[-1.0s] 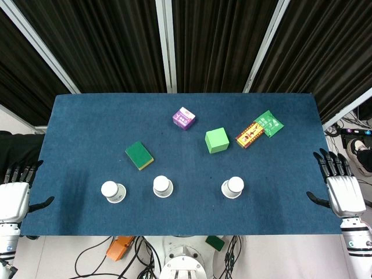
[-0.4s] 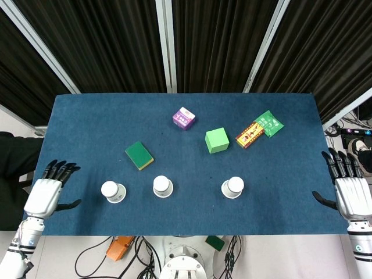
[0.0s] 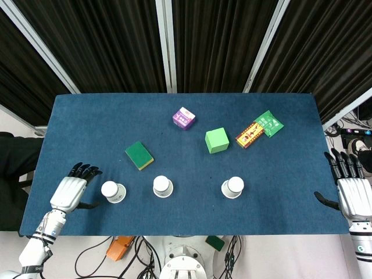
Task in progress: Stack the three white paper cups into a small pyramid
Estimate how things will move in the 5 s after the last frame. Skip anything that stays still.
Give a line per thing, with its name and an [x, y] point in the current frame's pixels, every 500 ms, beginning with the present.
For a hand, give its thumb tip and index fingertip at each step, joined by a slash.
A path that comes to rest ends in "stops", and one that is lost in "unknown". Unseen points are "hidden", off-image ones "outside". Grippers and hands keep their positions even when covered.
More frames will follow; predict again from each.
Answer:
white paper cup: [113, 191] [113, 191] [119, 187] [132, 185] [145, 185] stops
white paper cup: [233, 187] [233, 187] [233, 187] [233, 187] [233, 187] [233, 187] [233, 187] [231, 187] [225, 182] [174, 180] [149, 182]
left robot hand: [99, 203]/[102, 172] [111, 202]/[110, 176] [117, 196]/[117, 174] [131, 192]/[131, 171] [145, 192]/[145, 171] [142, 192]/[145, 166] [117, 188]/[117, 160] [108, 187]/[106, 160] [103, 186]/[99, 159] [90, 189]/[85, 162] [85, 187]/[80, 161]
right robot hand: [314, 192]/[324, 152] [312, 191]/[322, 152] [313, 192]/[322, 152] [315, 193]/[324, 153] [316, 193]/[326, 153] [302, 196]/[305, 156] [251, 201]/[239, 166] [235, 193]/[225, 172] [230, 188]/[221, 171] [180, 185]/[166, 168] [152, 188]/[137, 173]

